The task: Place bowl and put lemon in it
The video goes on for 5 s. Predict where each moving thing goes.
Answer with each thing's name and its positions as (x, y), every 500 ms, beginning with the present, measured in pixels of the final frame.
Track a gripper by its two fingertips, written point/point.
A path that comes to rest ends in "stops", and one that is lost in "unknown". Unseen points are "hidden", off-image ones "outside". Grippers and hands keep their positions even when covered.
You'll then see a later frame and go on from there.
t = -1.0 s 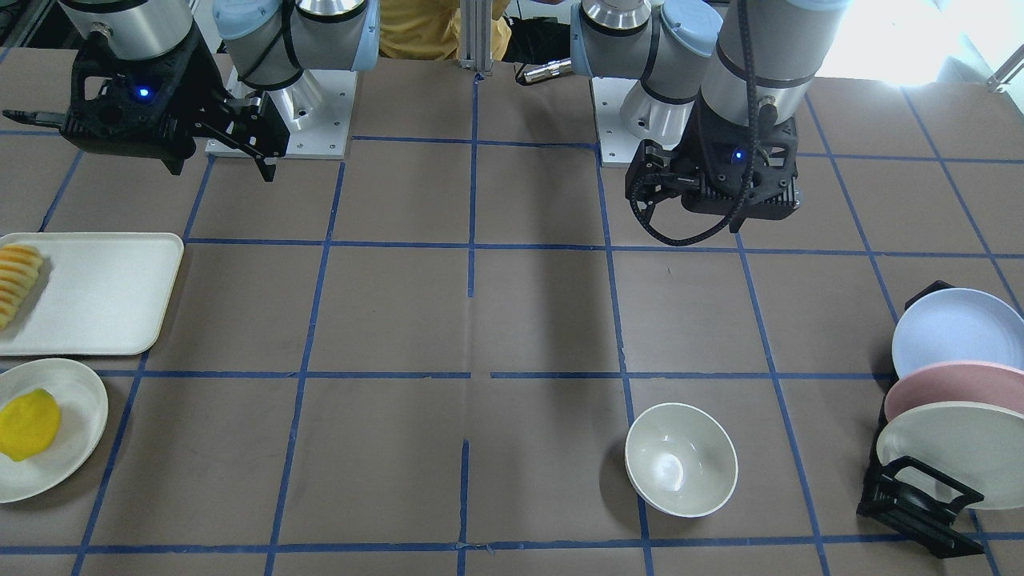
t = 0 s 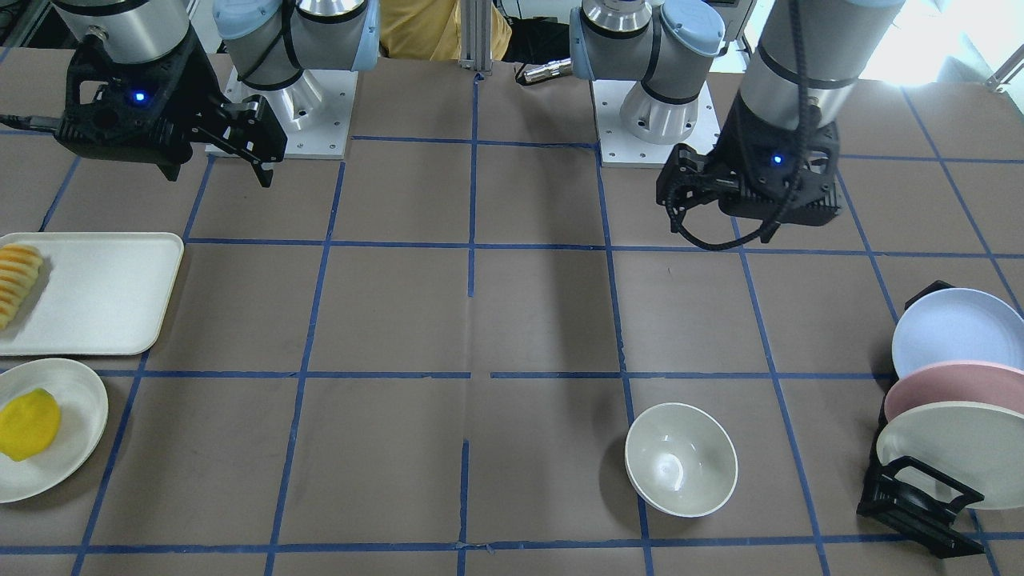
white bowl: (682, 459) (682, 459) (682, 459) (682, 459) (682, 459) (679, 458) (654, 448) (582, 413) (511, 379) (476, 362) (476, 363)
yellow lemon: (27, 424) (27, 424) (27, 424) (27, 424) (27, 424) (27, 424) (35, 415) (66, 376) (97, 337) (170, 314) (286, 306)
robot's left gripper: (756, 239)/(676, 230) (778, 359)/(706, 350) (776, 443)/(713, 436) (757, 470)/(701, 464) (731, 470)/(707, 468) (718, 467)/(718, 467) (695, 459)/(695, 459) (573, 398)/(573, 398) (526, 371)/(526, 371) (524, 376)/(519, 375) (609, 380)/(549, 374)
robot's right gripper: (267, 182)/(182, 175) (240, 231)/(157, 223) (119, 314)/(36, 306) (41, 382)/outside (42, 416)/outside (59, 424)/outside (57, 417)/(9, 414) (39, 383)/outside (91, 336)/(44, 331) (205, 308)/(159, 301) (316, 287)/(268, 283)

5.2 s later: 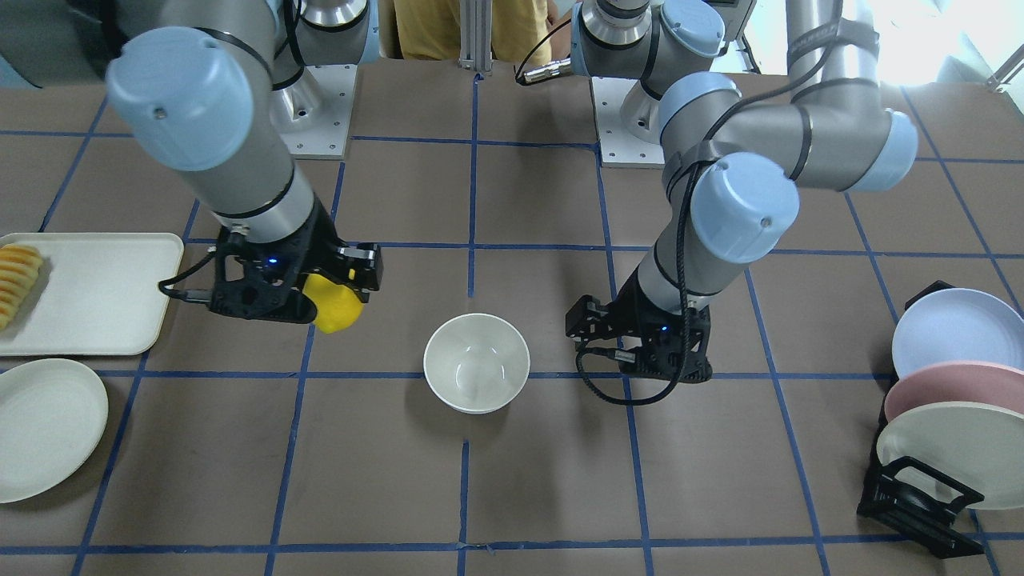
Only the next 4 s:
yellow lemon: (333, 302) (381, 324) (429, 345) (478, 366) stops
robot's left gripper: (645, 355)/(581, 347) (712, 272)/(638, 266) (718, 232)/(641, 225) (720, 230)/(642, 221) stops
robot's right gripper: (364, 294)/(316, 289) (462, 330)/(417, 325) (489, 346)/(447, 343) (496, 356)/(456, 353) (495, 360)/(456, 357) (495, 365)/(457, 362) (497, 370)/(455, 366) (490, 346)/(427, 341) (359, 299)/(289, 283)

